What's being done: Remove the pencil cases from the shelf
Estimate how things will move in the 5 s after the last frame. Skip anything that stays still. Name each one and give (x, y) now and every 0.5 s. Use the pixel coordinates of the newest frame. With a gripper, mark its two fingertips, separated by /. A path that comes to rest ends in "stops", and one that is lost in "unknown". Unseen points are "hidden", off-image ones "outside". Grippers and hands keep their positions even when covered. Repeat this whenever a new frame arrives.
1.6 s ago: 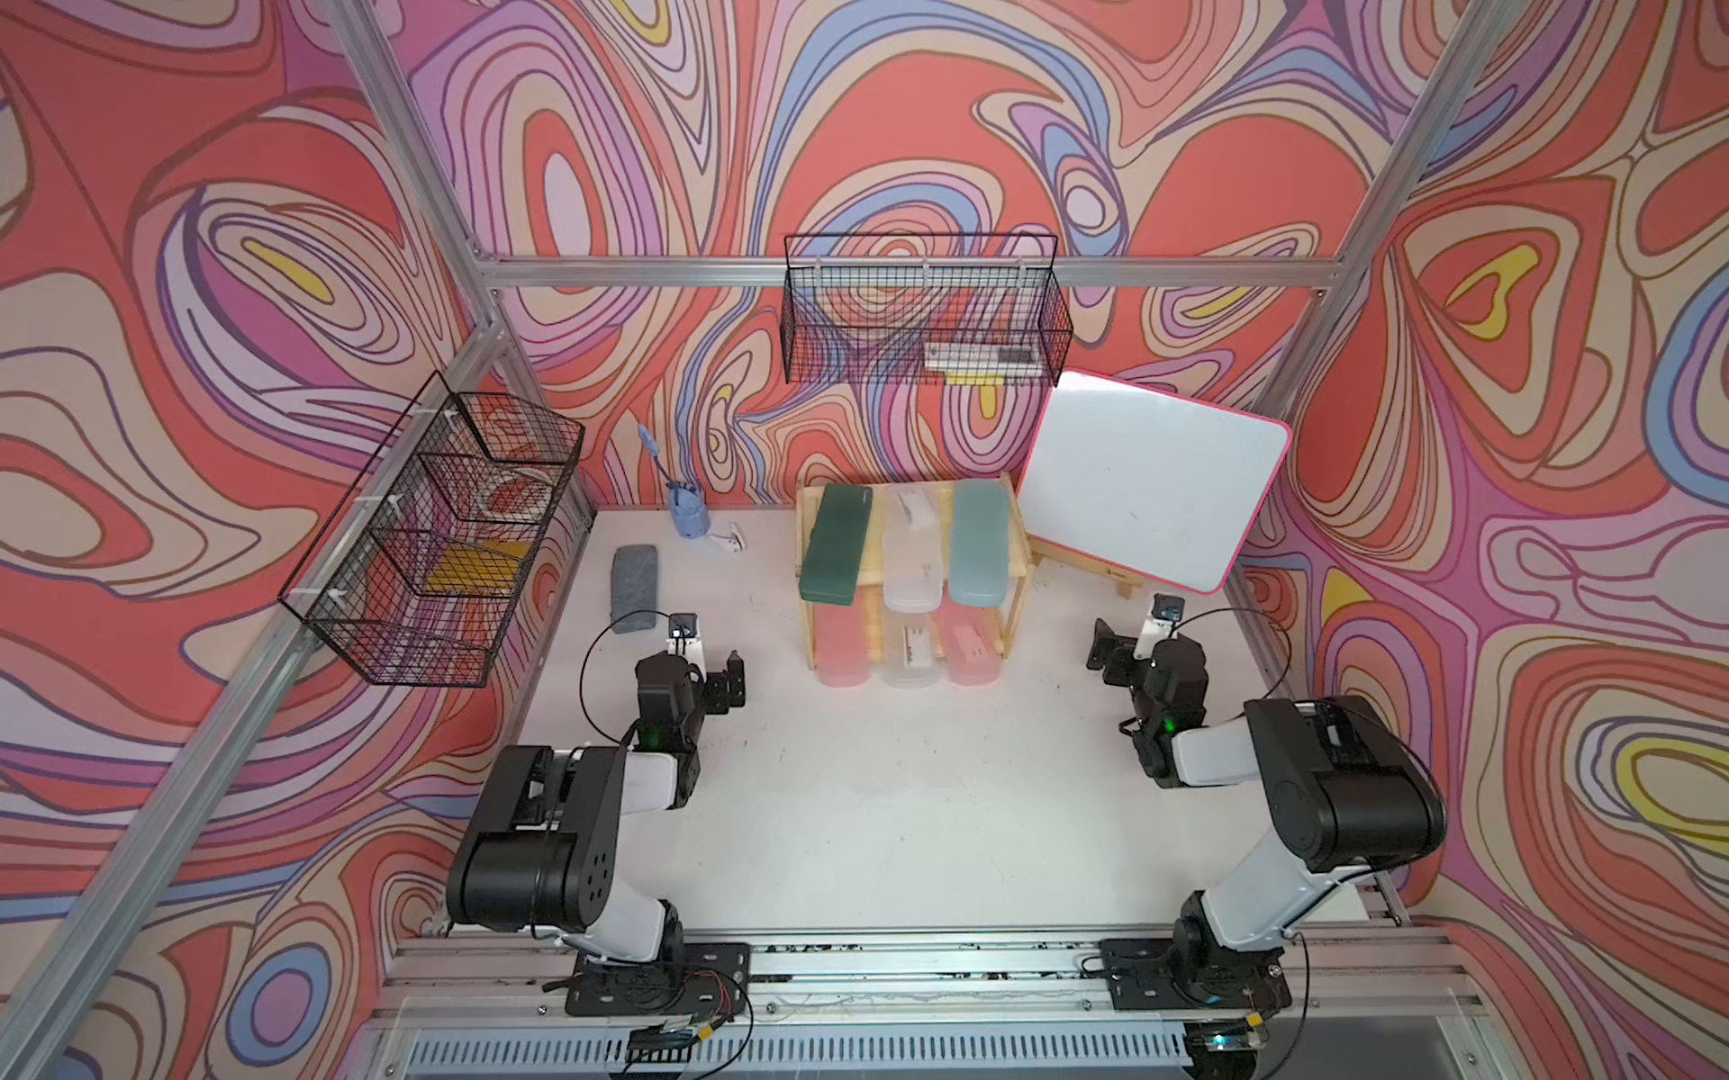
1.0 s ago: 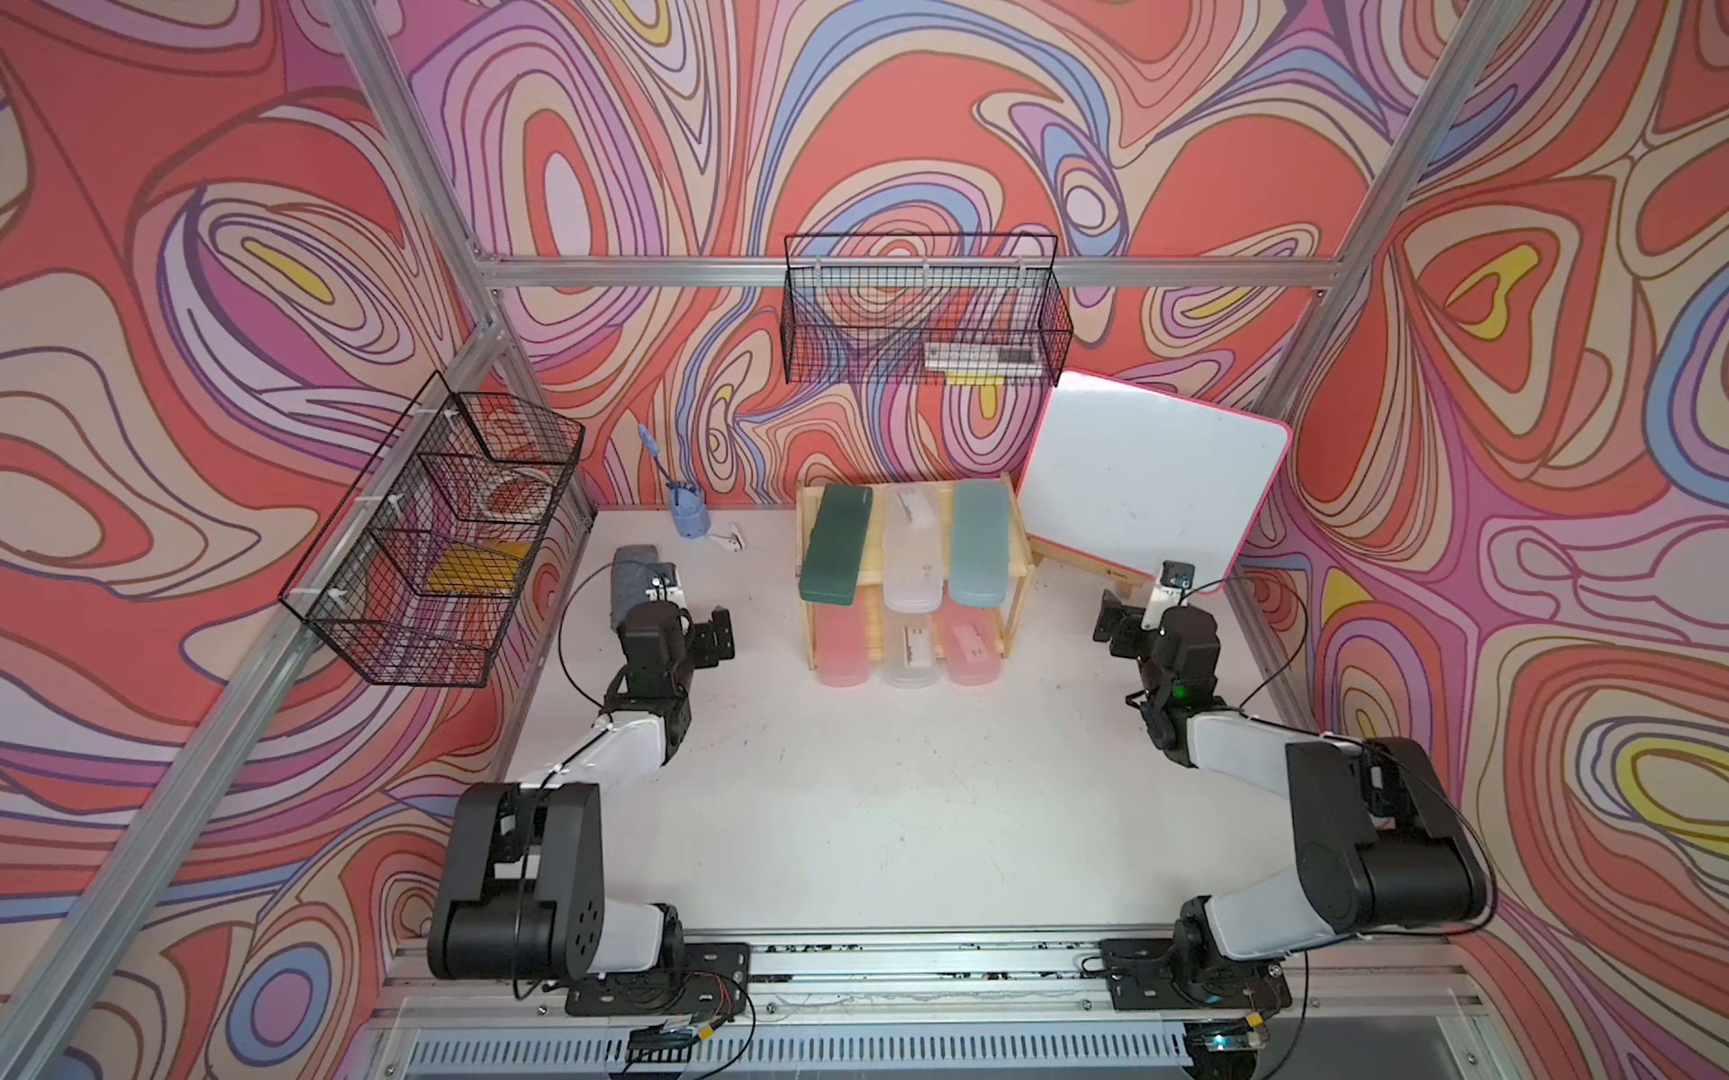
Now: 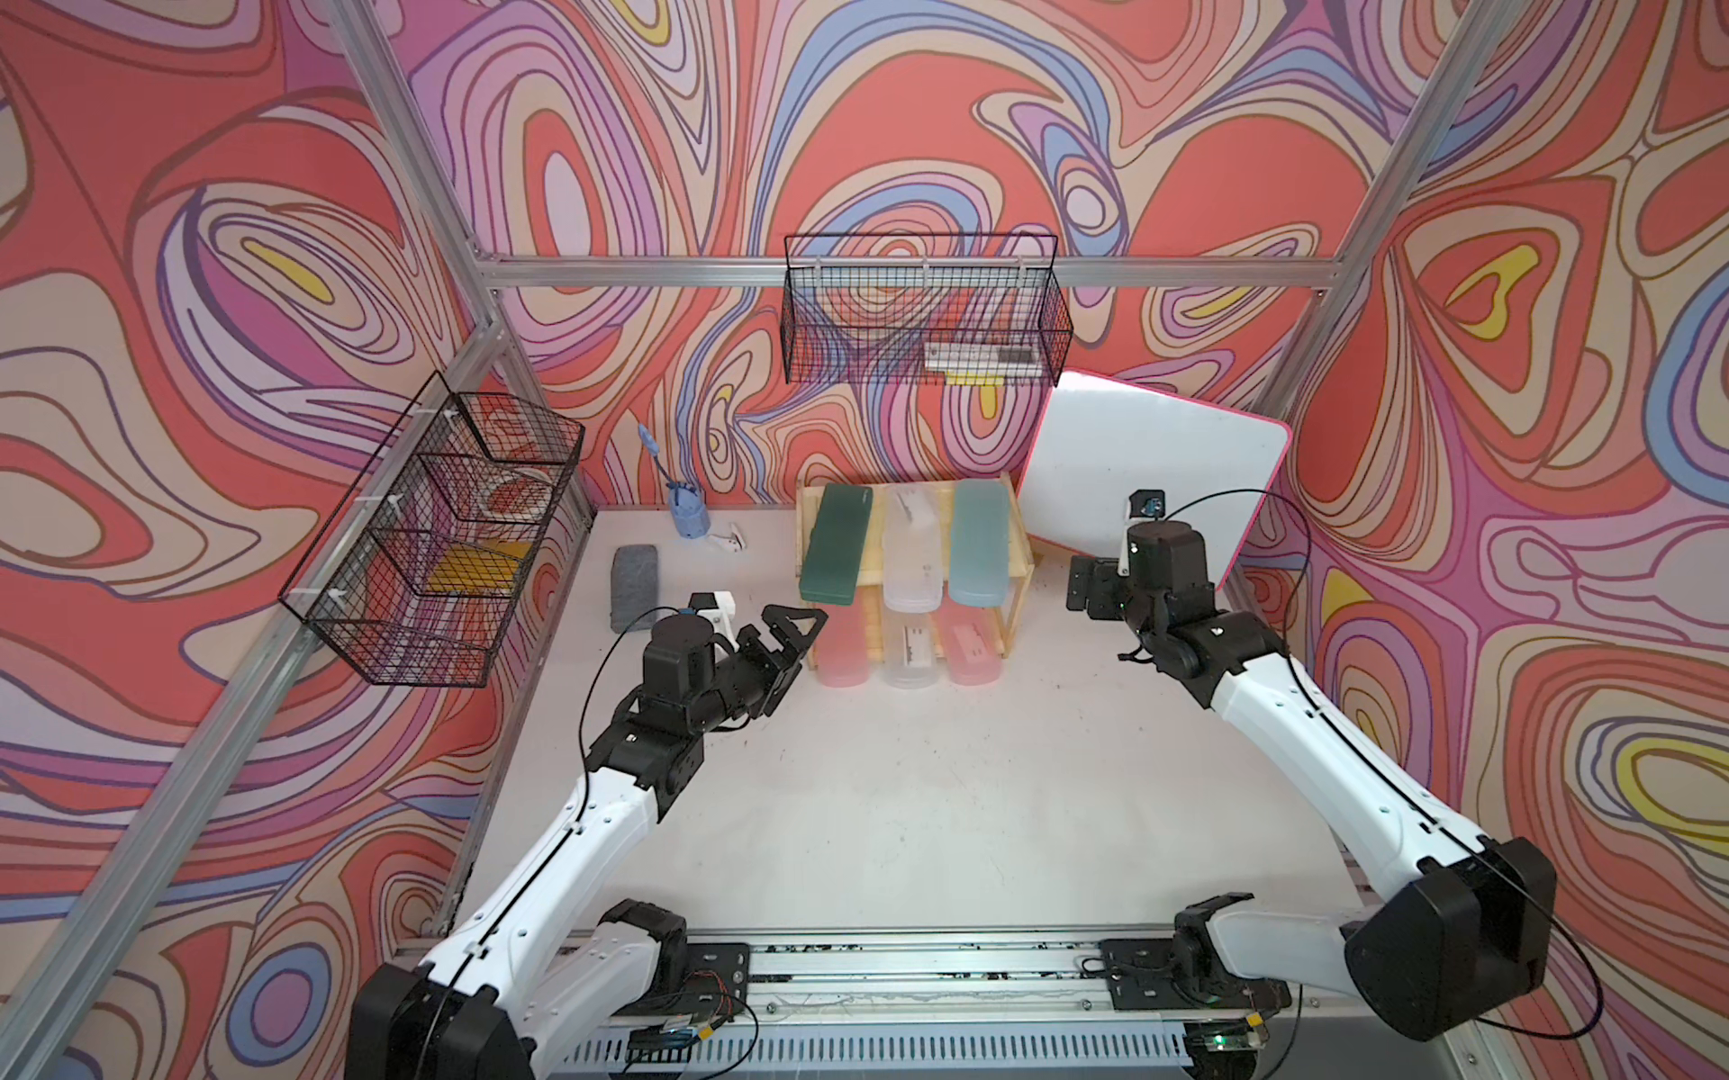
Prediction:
dark green pencil case: (835, 543) (835, 543) (835, 543) (835, 543) (835, 541) (852, 532) (925, 547) (949, 561) (946, 556) (975, 556) (1056, 707)
robot's left gripper: (799, 662)/(824, 616) (814, 632)/(836, 585) (821, 612)/(839, 567) (833, 599)/(843, 571) (833, 579)/(836, 568) (841, 576)/(849, 568) (925, 625)/(944, 634) (918, 617)/(939, 627) (916, 618)/(937, 627) (888, 612)/(943, 631) (829, 601)/(889, 610)
robot's right gripper: (1075, 566)/(1151, 569) (1073, 565)/(1148, 567) (1066, 570)/(1141, 572) (1065, 569)/(1139, 570) (1061, 568)/(1135, 569) (1052, 557)/(1125, 558) (962, 515)/(1007, 524) (928, 546)/(967, 562) (916, 543)/(940, 552) (945, 549)/(987, 555) (1023, 710)/(1081, 699)

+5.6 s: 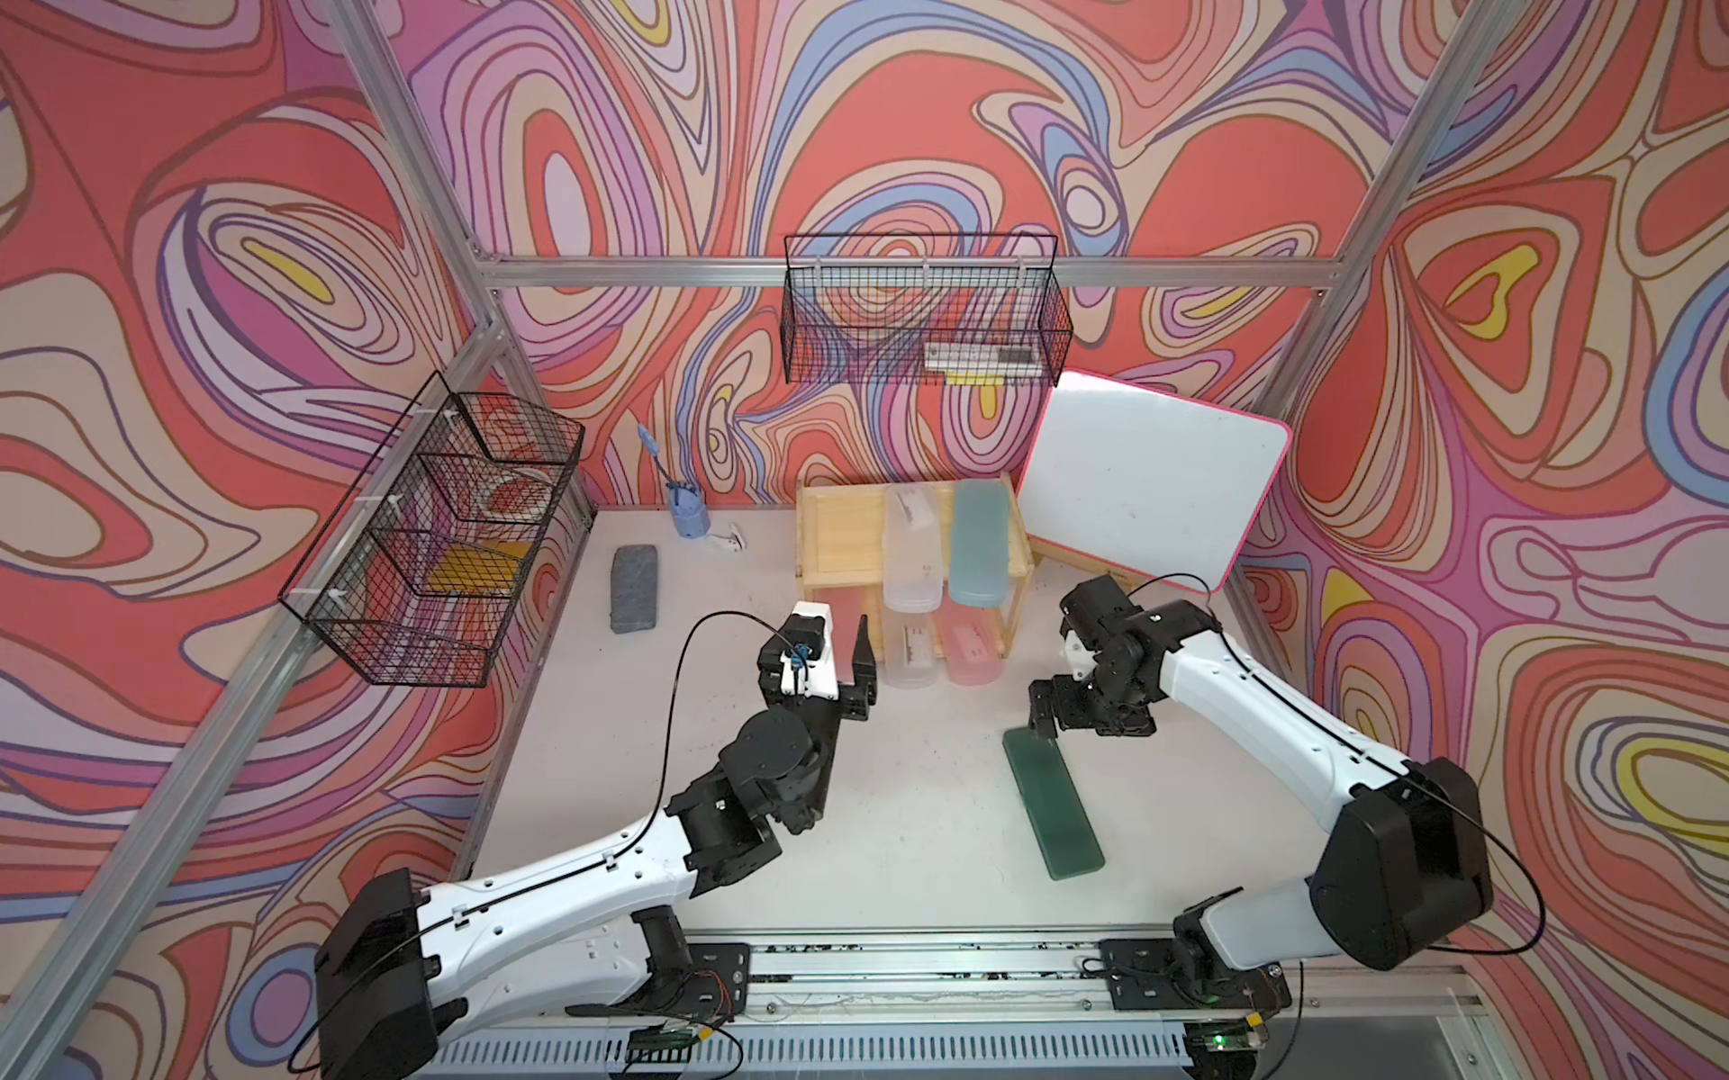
dark green pencil case: (1054, 802) (1054, 802) (1054, 802) (1064, 780) (1082, 736) stops
robot's left gripper: (805, 610)/(866, 617) (801, 622)/(863, 628) (795, 628)/(858, 634) (778, 624)/(842, 627) (764, 620)/(829, 622) (810, 619)/(868, 614) (872, 621)/(908, 590) (900, 601)/(916, 583) (900, 584)/(905, 578) (895, 609)/(906, 611) (880, 612)/(892, 614)
robot's right gripper: (1034, 732)/(1104, 732) (1011, 779)/(1078, 776) (1018, 800)/(1079, 799) (1043, 773)/(1095, 777) (1051, 728)/(1100, 731) (1047, 666)/(1115, 671) (1050, 627)/(1119, 632) (1048, 627)/(1117, 633) (1039, 627)/(1107, 632) (935, 538)/(983, 536) (885, 547)/(935, 548)

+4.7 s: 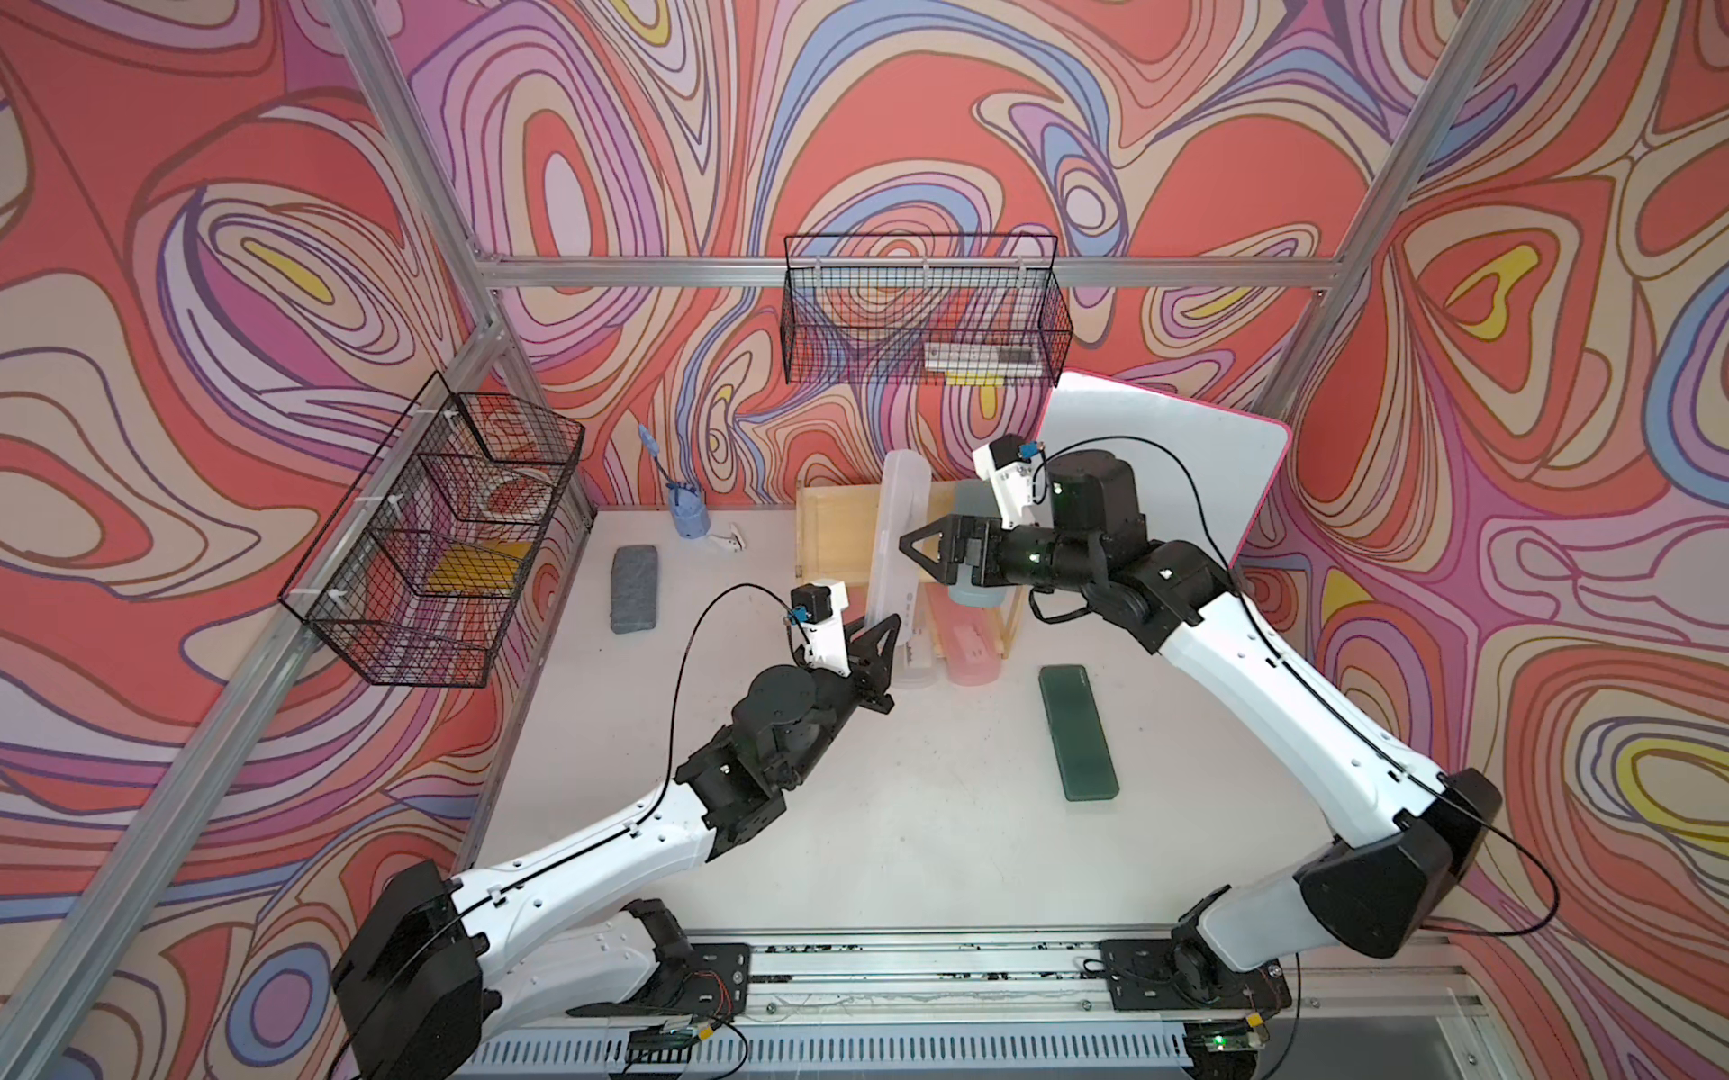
clear pencil case: (894, 548) (886, 545) (883, 551) (910, 576) (969, 628) (1004, 738) (1016, 793) (1012, 785) stops
robot's left gripper: (886, 615)/(898, 617) (880, 614)/(891, 616) (872, 618)/(884, 620) (866, 618)/(889, 623) (791, 604)/(845, 600) (770, 611)/(823, 605) (762, 613)/(816, 606) (759, 615)/(813, 606) (761, 619)/(819, 610) (872, 619)/(925, 607) (924, 623)/(969, 599)
robot's right gripper: (904, 543)/(955, 544) (864, 541)/(912, 541) (850, 546)/(897, 548) (850, 547)/(889, 550) (941, 641)/(993, 639) (985, 765)/(1041, 765) (986, 796)/(1041, 795) (977, 782)/(1033, 776) (981, 776)/(1048, 768) (989, 644)/(1064, 641) (1010, 604)/(1086, 607)

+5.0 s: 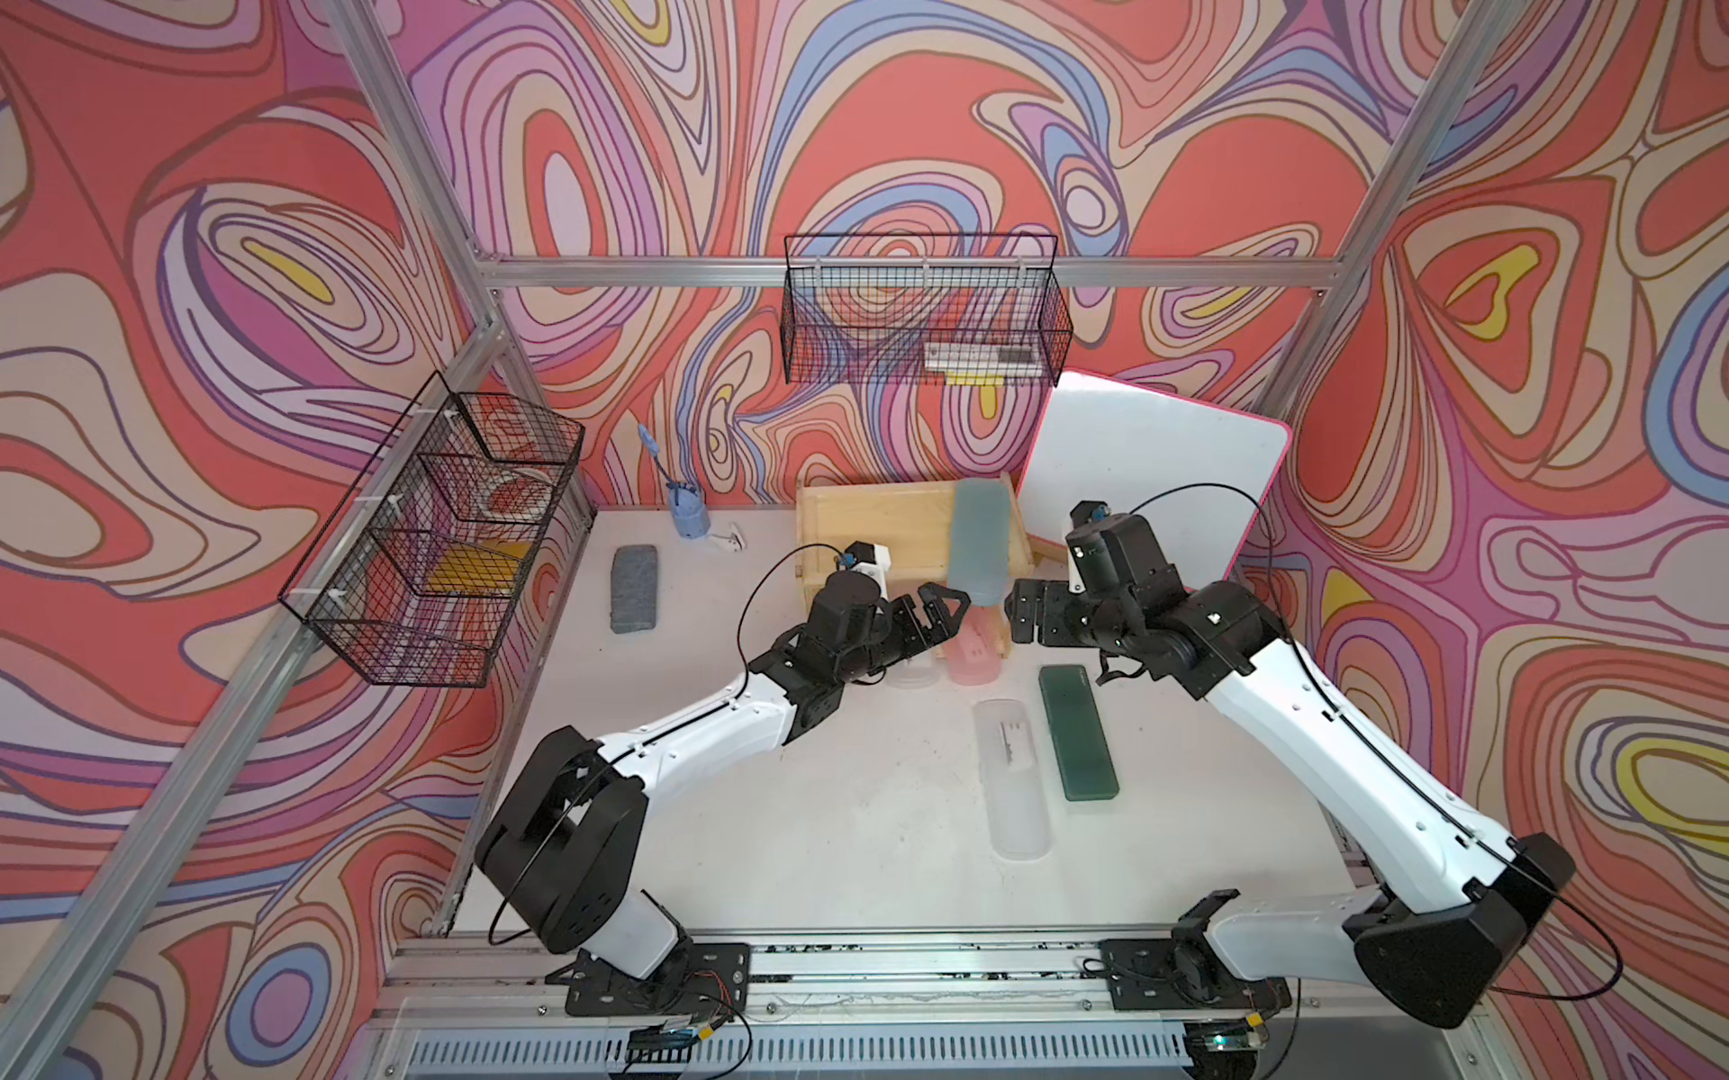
light blue pencil case: (978, 543) (978, 543) (980, 535) (970, 553) (945, 576) (938, 580) (935, 583) (947, 605) (947, 721) (944, 793) (941, 804)
robot's left gripper: (922, 623)/(967, 599) (951, 603)/(988, 576) (966, 587)/(979, 576) (962, 595)/(969, 591) (934, 642)/(943, 643) (925, 643)/(935, 644) (923, 642)/(933, 643) (893, 637)/(941, 641) (782, 618)/(846, 609) (774, 629)/(838, 619) (776, 632)/(839, 622)
robot's right gripper: (1011, 605)/(1086, 607) (1009, 603)/(1084, 605) (1003, 605)/(1077, 606) (983, 593)/(1052, 596) (937, 555)/(992, 571) (921, 551)/(973, 568) (911, 564)/(958, 580) (917, 580)/(959, 592) (918, 753)/(972, 751) (913, 781)/(967, 785) (913, 793)/(969, 797)

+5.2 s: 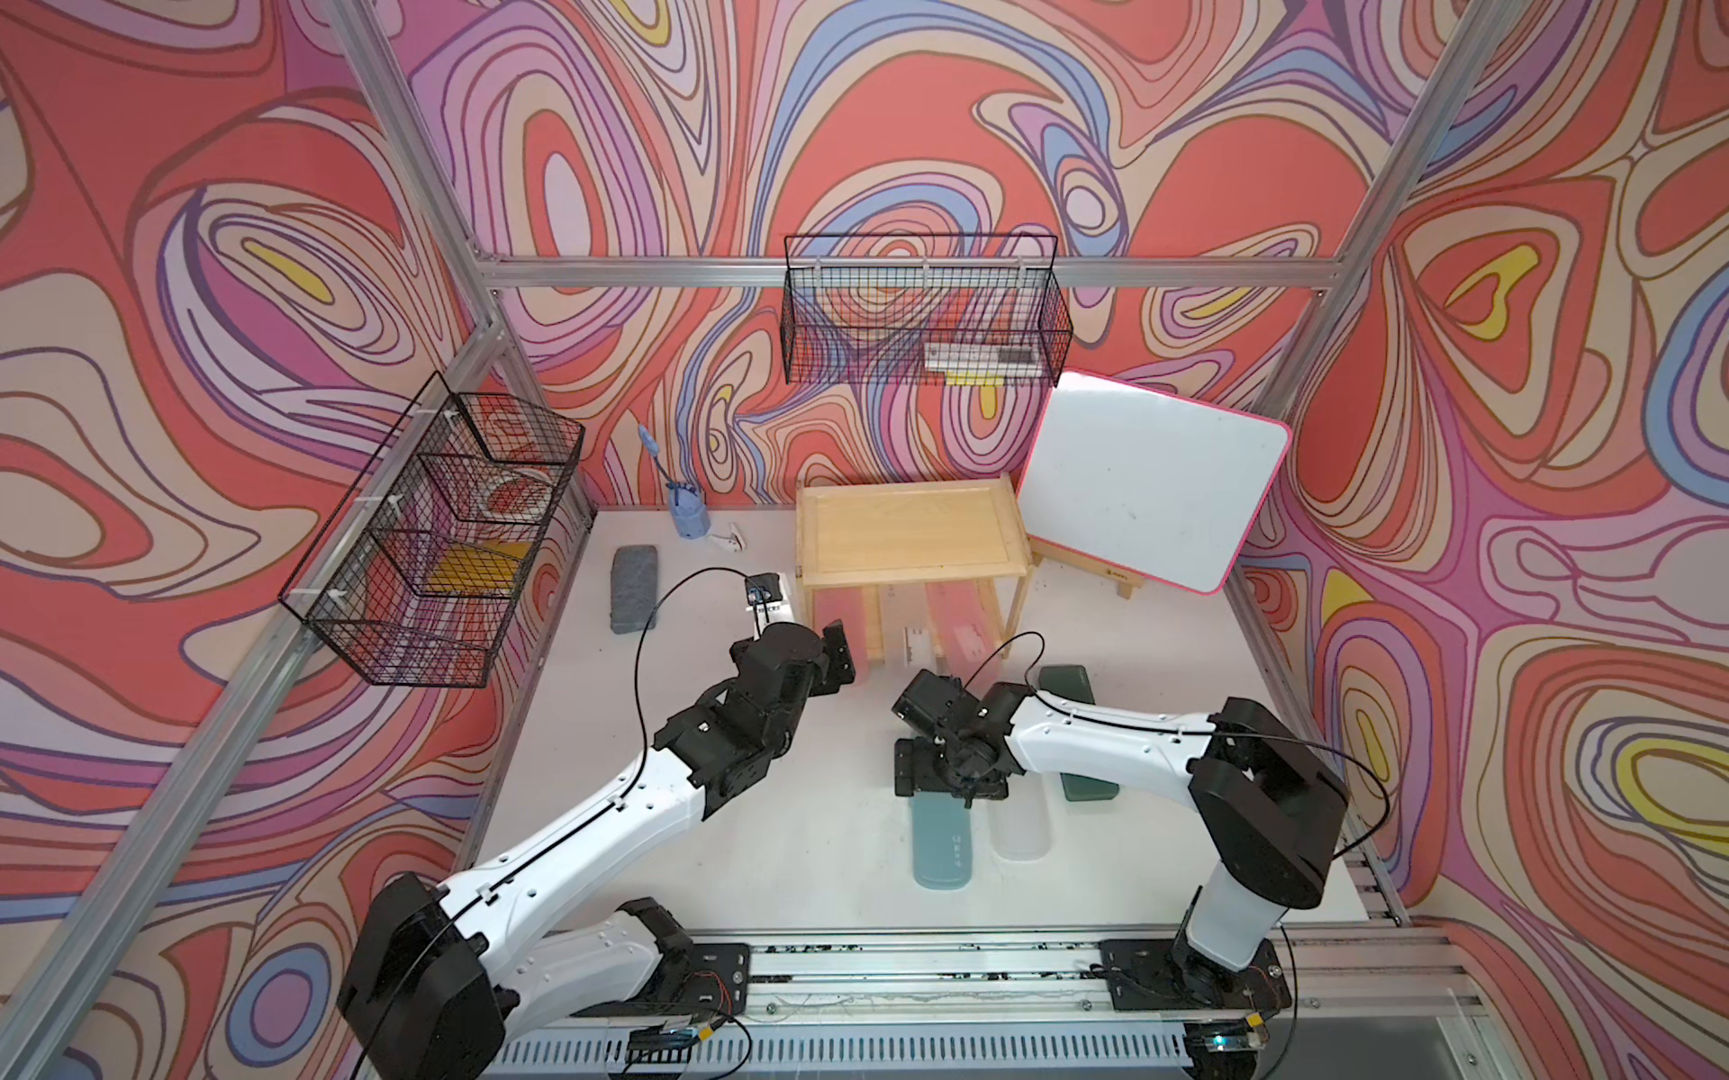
pink pencil case: (840, 629) (840, 629) (840, 629) (840, 629) (835, 620) (826, 604) stops
clear pencil case with label: (910, 629) (910, 629) (910, 629) (910, 629) (904, 620) (892, 604) stops
pink pencil case with label: (964, 629) (964, 629) (964, 629) (964, 629) (958, 620) (946, 604) stops
wooden shelf: (913, 564) (913, 564) (913, 564) (913, 564) (906, 556) (895, 541) stops
robot's left gripper: (776, 633)/(839, 623) (755, 620)/(818, 608) (751, 582)/(812, 567) (762, 577)/(813, 564) (783, 560)/(804, 555) (777, 540)/(794, 535) (740, 541)/(795, 520) (770, 713)/(799, 669) (814, 664)/(823, 622) (820, 642)/(823, 630) (817, 653)/(819, 647)
robot's right gripper: (902, 781)/(970, 784) (955, 636)/(1027, 643) (1017, 560)/(1067, 569) (1010, 549)/(1036, 553) (1016, 544)/(1024, 546) (998, 523)/(1007, 526) (976, 519)/(1035, 538) (1003, 545)/(1065, 562) (1002, 567)/(1065, 583) (1001, 569)/(1064, 585) (993, 584)/(1055, 599)

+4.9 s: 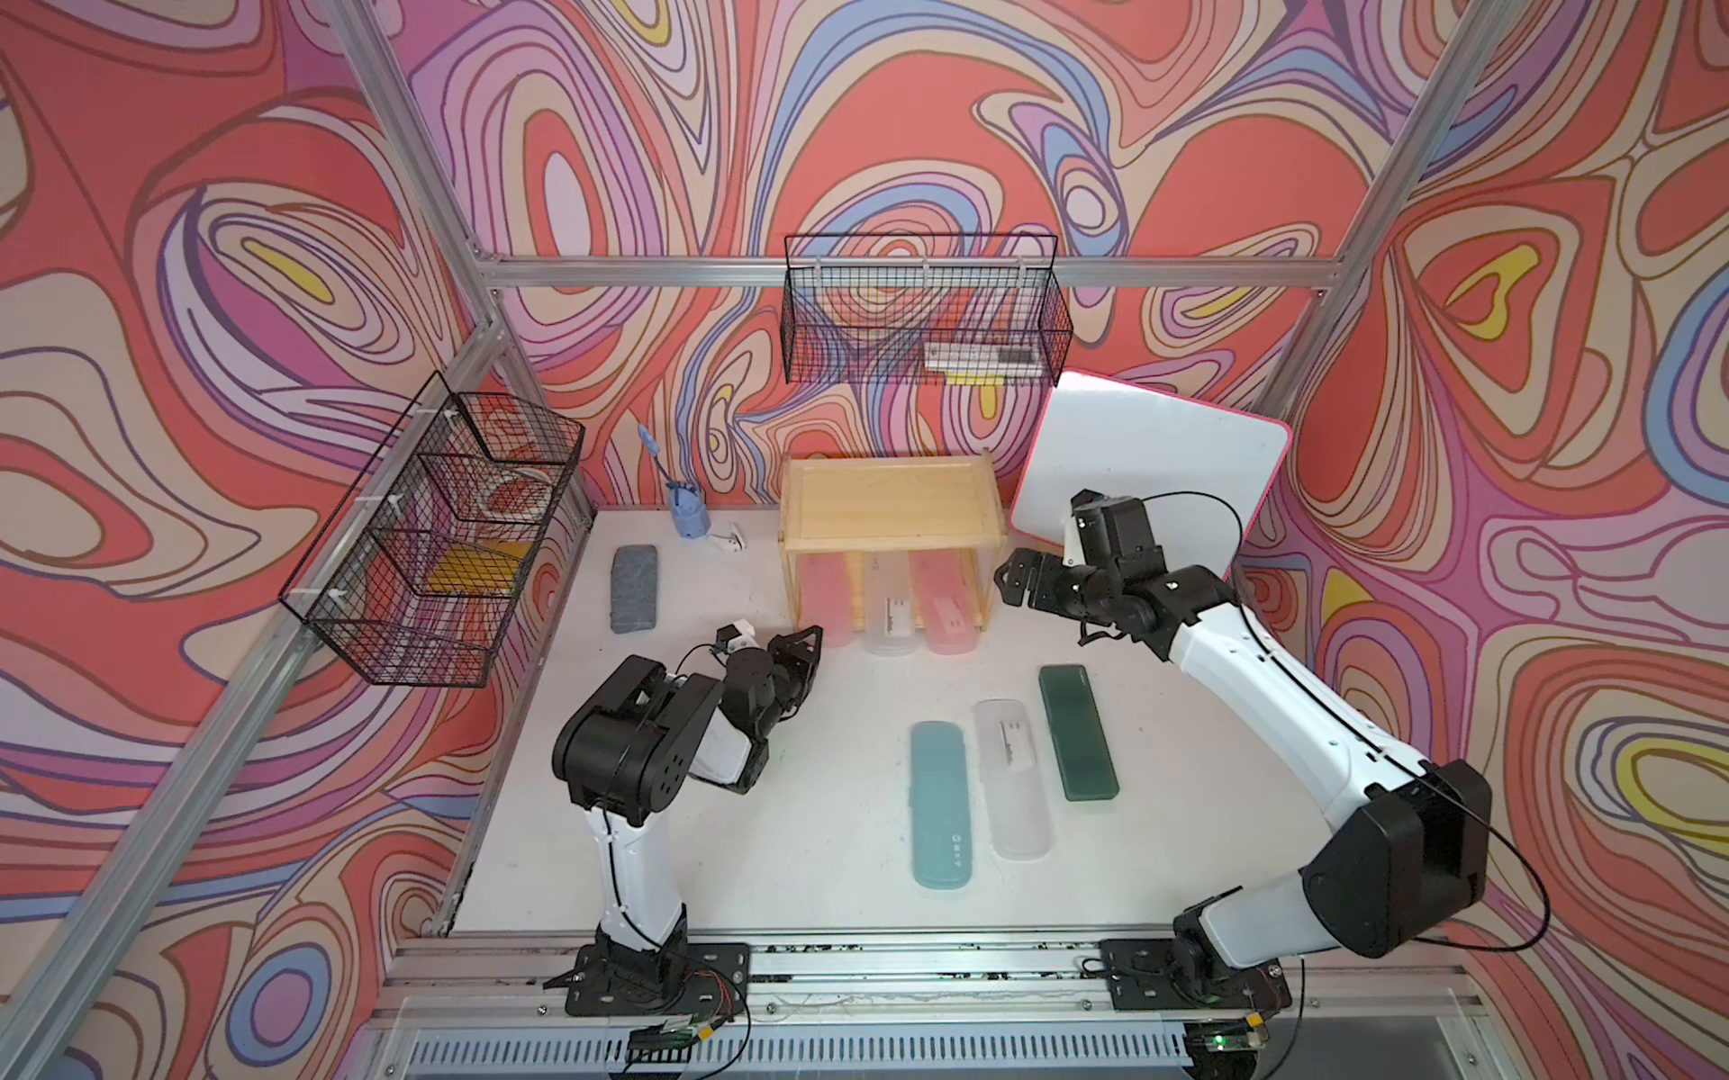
pink pencil case: (824, 594) (848, 637) (819, 658) (802, 664) (802, 664) (836, 719) (856, 760) (867, 788) stops
robot's left gripper: (819, 638)/(821, 632) (834, 676)/(839, 671) (796, 709)/(804, 706) (791, 711)/(800, 708) (790, 714)/(798, 711) (734, 726)/(780, 709) (724, 727)/(775, 710) (741, 726)/(795, 708) (839, 678)/(892, 653) (868, 658)/(901, 622) (876, 660)/(906, 625)
robot's right gripper: (998, 576)/(1061, 592) (948, 609)/(1008, 620) (831, 652)/(883, 667) (783, 646)/(831, 666) (773, 653)/(814, 673) (812, 705)/(863, 713) (836, 767)/(895, 769) (840, 756)/(910, 755) (964, 591)/(1039, 608) (983, 592)/(1057, 605) (992, 588)/(1066, 601)

